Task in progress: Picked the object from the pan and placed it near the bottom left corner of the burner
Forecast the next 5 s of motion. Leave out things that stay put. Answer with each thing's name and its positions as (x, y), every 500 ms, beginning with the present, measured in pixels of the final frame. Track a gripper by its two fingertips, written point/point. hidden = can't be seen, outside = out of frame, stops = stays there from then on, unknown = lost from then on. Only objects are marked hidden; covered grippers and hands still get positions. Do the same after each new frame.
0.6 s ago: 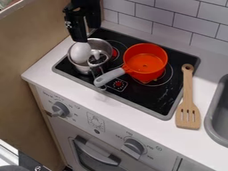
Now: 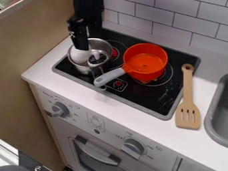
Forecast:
round white and black mushroom toy: (98, 60) (98, 60) (98, 60) (98, 60) (98, 60) (98, 60) (98, 60) (100, 48) (98, 35) (83, 46) (68, 58)
white egg: (81, 52) (81, 52) (81, 52) (81, 52) (81, 52) (81, 52) (81, 52) (85, 52) (98, 56) stops
black robot gripper: (83, 49)/(96, 35) (80, 52)/(94, 37) (77, 54)/(91, 40) (85, 56)/(98, 41) (92, 60)/(105, 45) (95, 64)/(106, 51) (97, 63)/(103, 57) (98, 51)/(104, 46) (96, 36)/(101, 32) (81, 48)/(86, 44) (66, 59)/(71, 55)

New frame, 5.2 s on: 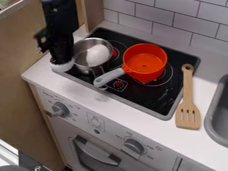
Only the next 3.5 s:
round white and black mushroom toy: (62, 62) (59, 68) (56, 74) (57, 75) stops
white egg: (98, 55) (92, 54) (96, 55) stops
black robot gripper: (60, 64)/(66, 60) (56, 71)/(63, 66) (53, 77)/(59, 72) (51, 79)/(62, 72) (49, 65)/(65, 56) (48, 47)/(67, 35) (68, 32)/(84, 19) (93, 31)/(99, 19)

